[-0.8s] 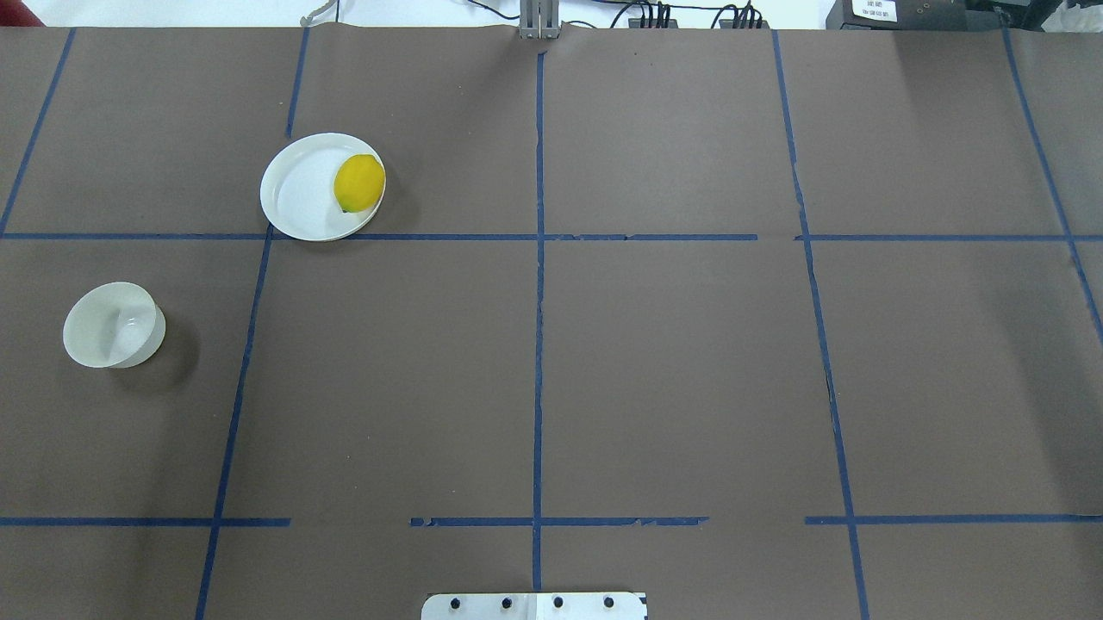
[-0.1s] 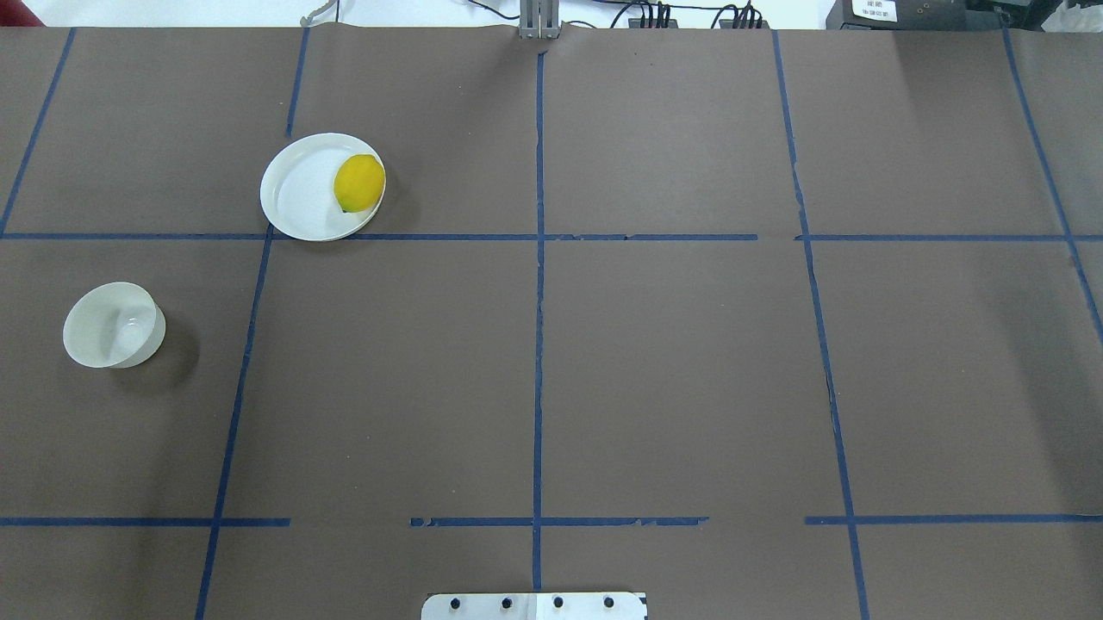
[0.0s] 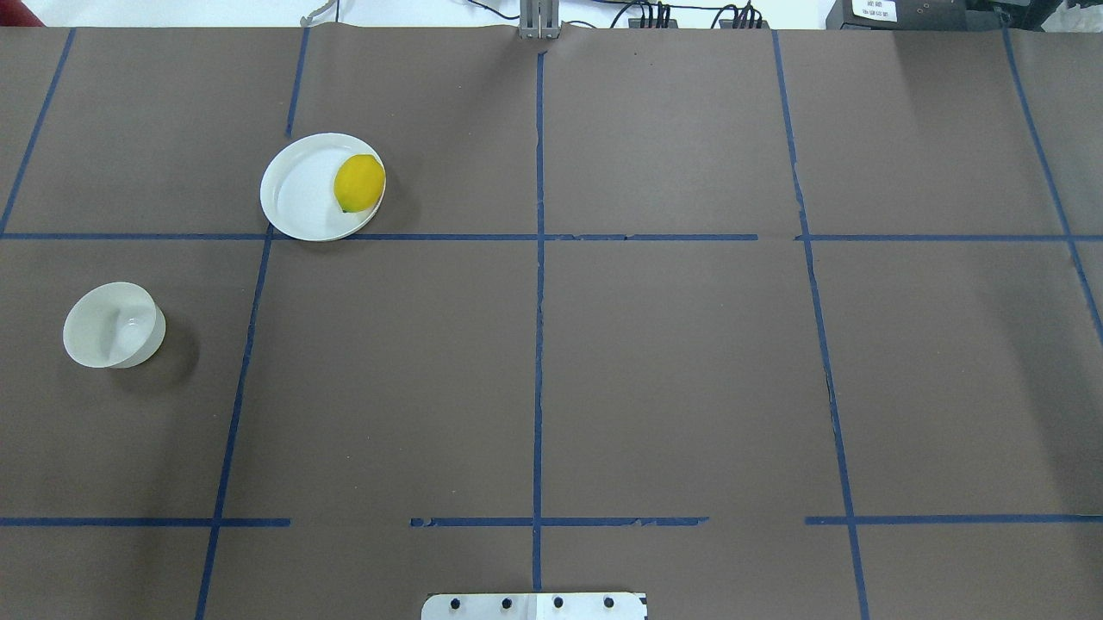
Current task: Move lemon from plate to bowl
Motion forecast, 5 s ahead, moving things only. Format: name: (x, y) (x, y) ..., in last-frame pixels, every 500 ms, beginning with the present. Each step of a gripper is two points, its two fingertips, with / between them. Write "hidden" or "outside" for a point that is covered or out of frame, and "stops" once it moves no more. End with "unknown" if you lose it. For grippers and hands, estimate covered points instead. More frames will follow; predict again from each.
yellow lemon: (358, 183) (358, 183) (358, 183) (358, 183) (358, 183) (358, 183) (358, 183) (335, 175) (240, 133) (90, 179) (45, 246)
black robot gripper: outside outside outside (284, 151)/(215, 145) (353, 151)/(287, 148) (371, 171)/(309, 168) (386, 190)/(330, 186) (361, 183)/(310, 176) (268, 140)/(214, 132) (118, 194)/(68, 176) (74, 260)/(22, 243)

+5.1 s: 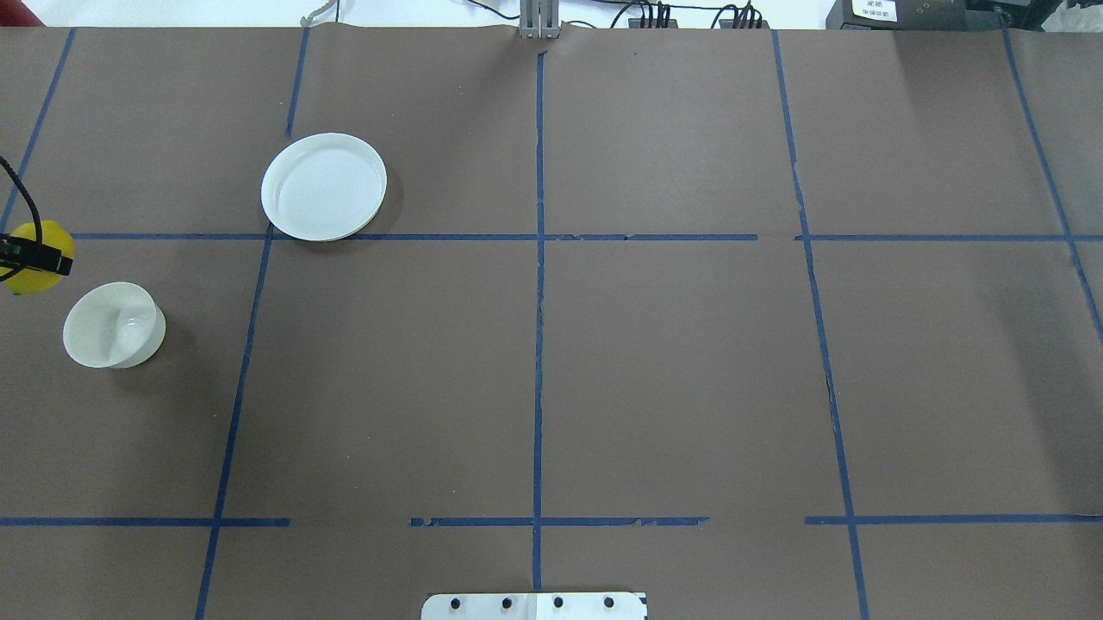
yellow lemon: (38, 257) (75, 301) (92, 312) (120, 326) stops
black robot gripper: (67, 270)/(16, 253) (101, 312)/(52, 299) (117, 322)/(69, 310) (125, 322)/(72, 310) (57, 301)/(7, 289) outside outside outside outside outside outside

